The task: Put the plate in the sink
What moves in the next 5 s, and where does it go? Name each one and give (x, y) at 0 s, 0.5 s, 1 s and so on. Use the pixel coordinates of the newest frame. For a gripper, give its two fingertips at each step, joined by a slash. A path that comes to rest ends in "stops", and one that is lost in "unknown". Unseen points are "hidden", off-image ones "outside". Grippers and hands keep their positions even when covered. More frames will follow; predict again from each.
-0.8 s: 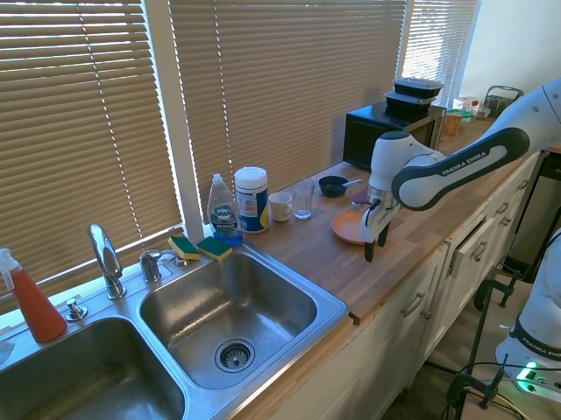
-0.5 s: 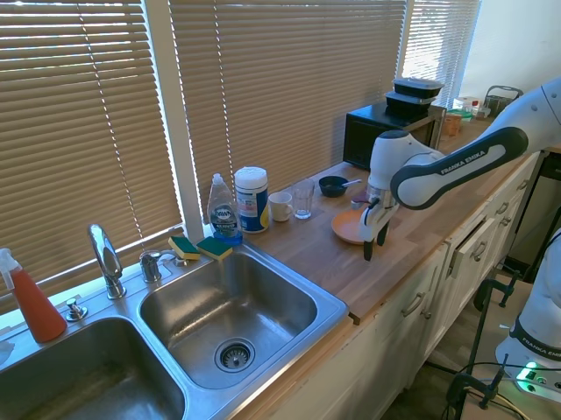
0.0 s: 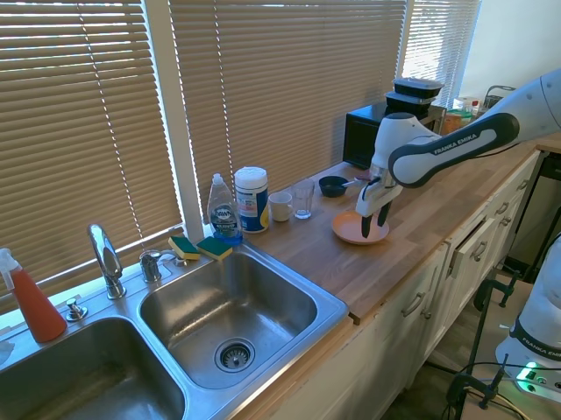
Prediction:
orange plate: (360, 228) (360, 228) (360, 228) (360, 228) (359, 228) (355, 230) (353, 228) (349, 218) (323, 223) (279, 250) (250, 297)
gripper: (380, 225)/(366, 235) (383, 210)/(367, 215) (379, 218)/(363, 220) (375, 222)/(360, 224) (372, 224)/(361, 225) (369, 226)/(364, 226) (368, 224)/(368, 224) (368, 207)/(368, 207) (342, 210)/(342, 210) (298, 231)/(298, 231) (266, 273)/(266, 273)

